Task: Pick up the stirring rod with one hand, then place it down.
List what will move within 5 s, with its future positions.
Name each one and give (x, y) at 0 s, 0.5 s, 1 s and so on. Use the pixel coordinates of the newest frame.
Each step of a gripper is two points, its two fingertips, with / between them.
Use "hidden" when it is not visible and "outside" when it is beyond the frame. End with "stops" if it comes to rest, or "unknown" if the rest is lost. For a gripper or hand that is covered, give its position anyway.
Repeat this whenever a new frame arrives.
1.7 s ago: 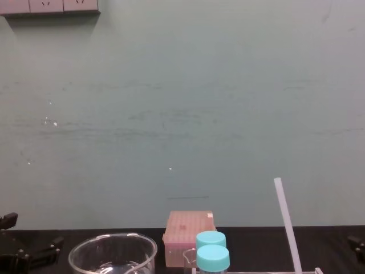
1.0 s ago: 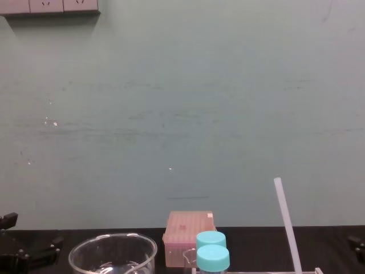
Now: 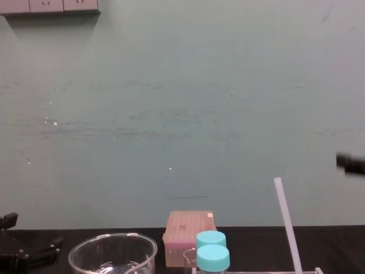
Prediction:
white stirring rod: (295, 259) (295, 259) (295, 259) (295, 259) (295, 259) (295, 259) (295, 259) (295, 259) (295, 258) (296, 245) (300, 187)
right gripper: (338, 160)/(364, 163) (337, 142)/(342, 150) (324, 152)/(313, 168) (300, 192)/(283, 217) (288, 202)/(266, 229) (284, 204)/(262, 231) (281, 205)/(262, 230) (279, 207)/(264, 227) (276, 213)/(271, 221) (279, 202)/(276, 207) (287, 142)/(286, 144)

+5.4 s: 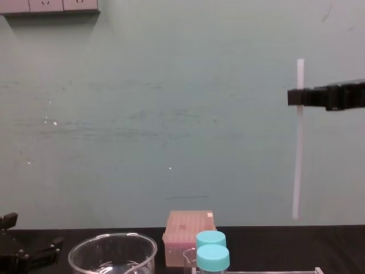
white stirring rod: (299, 139) (298, 128) stops
right gripper: (290, 96)/(289, 98) (290, 90)/(289, 90) stops

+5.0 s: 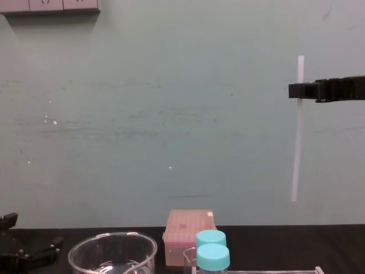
white stirring rod: (299, 128) (309, 147) (320, 166) (325, 185) (315, 209) (311, 227) (306, 239) (304, 246) (303, 251) (302, 254) (299, 256)
right gripper: (291, 91)/(290, 91) (300, 102)/(298, 103) (308, 112)/(306, 114) (312, 127)/(310, 129) (300, 156)/(298, 158) (296, 178)/(294, 181) (291, 192)/(289, 195) (288, 201)/(286, 204) (286, 207)/(284, 210) (286, 210)/(281, 215) (287, 208)/(275, 218)

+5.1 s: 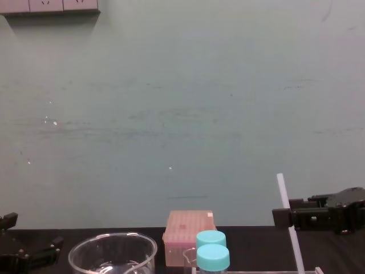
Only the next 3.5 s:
right gripper: (287, 208)/(274, 219) (293, 205)/(270, 221) (294, 176)/(269, 189) (304, 164)/(311, 167) (315, 151)/(353, 145) (317, 153)/(361, 146) stops

